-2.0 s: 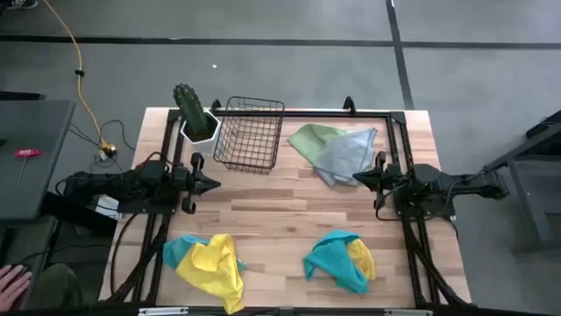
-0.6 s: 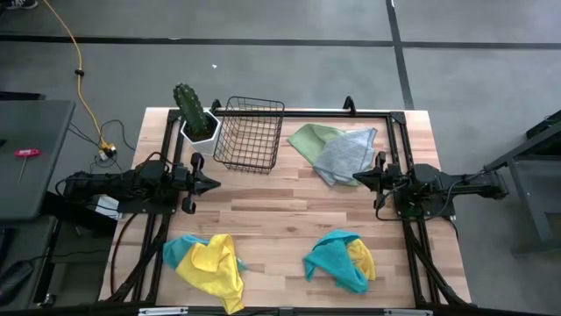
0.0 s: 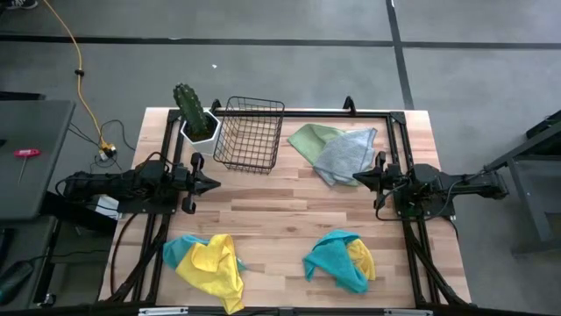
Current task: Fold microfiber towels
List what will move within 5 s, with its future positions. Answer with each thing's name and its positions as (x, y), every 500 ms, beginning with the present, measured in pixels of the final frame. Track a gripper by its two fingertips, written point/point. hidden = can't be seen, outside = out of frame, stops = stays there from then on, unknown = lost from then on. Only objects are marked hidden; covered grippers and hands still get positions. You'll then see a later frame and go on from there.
robot's left gripper: (221, 185)/(221, 185) (221, 185)/(221, 185) (221, 185)/(221, 185) (221, 185)/(221, 185) (219, 181)/(219, 182) (219, 181)/(219, 181) (233, 236)/(228, 244) (213, 262)/(206, 272) (216, 259)/(209, 268) (220, 250)/(214, 257) (221, 249)/(216, 257)

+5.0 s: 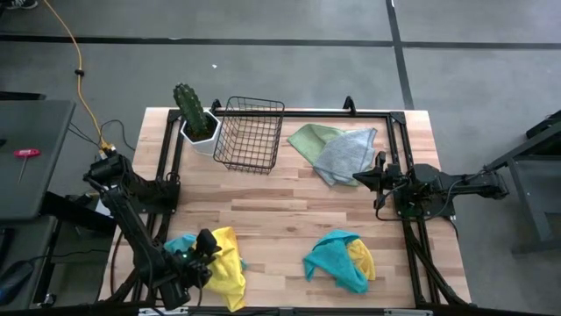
yellow microfiber towel: (218, 265) (219, 265) (219, 265) (225, 263) (239, 257) (260, 239) (279, 218) stops
robot's left gripper: (221, 249)/(216, 257) (222, 246)/(218, 255) (224, 246)/(220, 253) (225, 249)/(224, 249) (258, 229)/(258, 229) (271, 198)/(271, 198) (262, 224)/(262, 224) (258, 216)/(258, 216) (259, 211)/(259, 211) stops
robot's right gripper: (352, 175)/(352, 175) (352, 175)/(352, 175) (352, 175)/(352, 175) (352, 175)/(352, 175) (352, 175)/(352, 175) (352, 175)/(352, 175) (352, 175)/(352, 175) (352, 175)/(352, 175) (362, 180)/(362, 180) (313, 202)/(313, 202) (294, 218)/(295, 213)

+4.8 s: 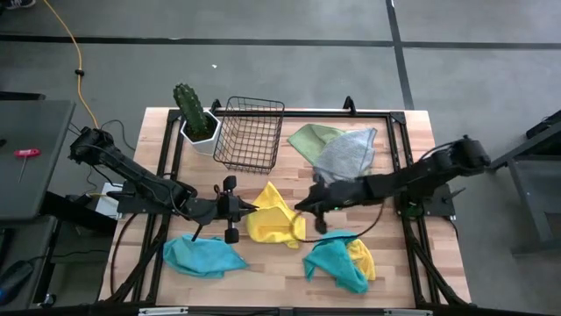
yellow microfiber towel: (276, 219) (276, 219) (276, 218) (275, 218) (272, 215) (259, 203) (245, 191) (243, 195) (246, 209) (250, 216) (252, 216)
robot's left gripper: (259, 209)/(259, 209) (259, 209)/(259, 209) (259, 209)/(259, 209) (259, 209)/(259, 209) (251, 202)/(251, 202) (237, 177)/(237, 177) (226, 155)/(226, 155) (220, 156)/(220, 156) (250, 205)/(250, 205) (251, 191)/(251, 191) (256, 188)/(256, 188)
robot's right gripper: (294, 210)/(294, 209) (290, 227)/(293, 217) (291, 225)/(295, 217) (293, 224)/(294, 223) (304, 205)/(304, 205) (312, 195)/(312, 195) (323, 184)/(323, 184) (316, 184)/(316, 184) (309, 190)/(310, 185) (300, 214)/(301, 203) (274, 243)/(272, 232)

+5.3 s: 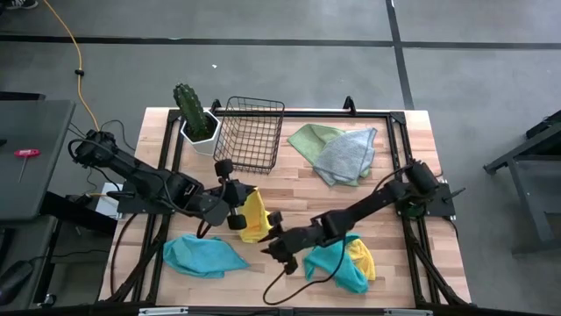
yellow microfiber towel: (252, 217) (253, 216) (257, 213) (258, 212) (258, 212) (258, 212) (258, 210) (259, 208) (264, 199) (277, 180) (269, 172)
robot's left gripper: (257, 186)/(257, 186) (257, 186)/(257, 186) (253, 185)/(253, 185) (252, 187)/(252, 187) (252, 187)/(252, 187) (253, 187)/(253, 187) (253, 187)/(253, 187) (252, 186)/(252, 186) (242, 173)/(242, 173) (235, 154)/(235, 154) (220, 153)/(220, 153)
robot's right gripper: (260, 249)/(257, 242) (252, 224)/(252, 224) (285, 207)/(285, 207) (301, 203)/(301, 203) (309, 213)/(309, 213) (291, 213)/(295, 204) (284, 208)/(289, 197) (286, 204)/(287, 204) (309, 185)/(309, 185) (321, 166)/(321, 166) (328, 156)/(328, 156)

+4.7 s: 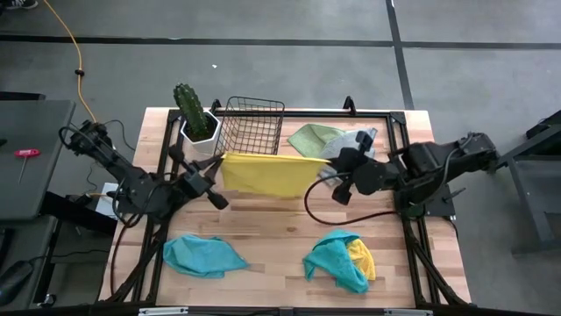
yellow microfiber towel: (272, 174) (267, 171) (229, 168) (235, 180) (266, 197) (269, 205) stops
robot's left gripper: (224, 153)/(224, 153) (221, 149)/(221, 149) (208, 133)/(208, 133) (240, 158)/(240, 158) (267, 163)/(267, 163) (274, 172)/(274, 172) stops
robot's right gripper: (327, 161)/(327, 161) (329, 159)/(330, 159) (338, 155)/(338, 155) (331, 161)/(331, 161) (325, 180)/(329, 172) (292, 210)/(294, 200) (269, 227)/(270, 218) (274, 205)/(274, 204) (299, 195)/(299, 194) (297, 215)/(298, 213) (272, 219)/(275, 211)

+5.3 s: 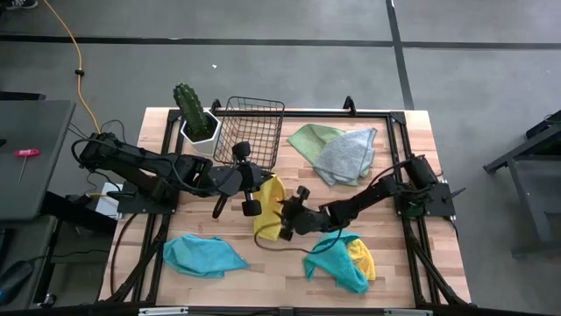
yellow microfiber towel: (269, 206) (271, 205) (270, 205) (270, 202) (271, 193) (271, 185) (271, 177) (272, 169) (269, 169) (265, 171) (265, 194)
robot's left gripper: (274, 174)/(274, 174) (274, 174)/(274, 174) (274, 174)/(274, 174) (274, 174)/(274, 174) (264, 162)/(264, 162) (251, 162)/(251, 162) (239, 150)/(239, 150) (230, 144)/(230, 144) (221, 138)/(221, 138) (218, 142)/(218, 142) (223, 188)/(223, 188)
robot's right gripper: (274, 209)/(278, 202) (286, 198)/(291, 192) (289, 194)/(295, 188) (292, 188)/(292, 187) (302, 187)/(302, 187) (318, 181)/(318, 181) (330, 156)/(330, 156) (332, 156)/(332, 156) (328, 161)/(328, 161) (320, 167)/(320, 167) (310, 212)/(310, 212)

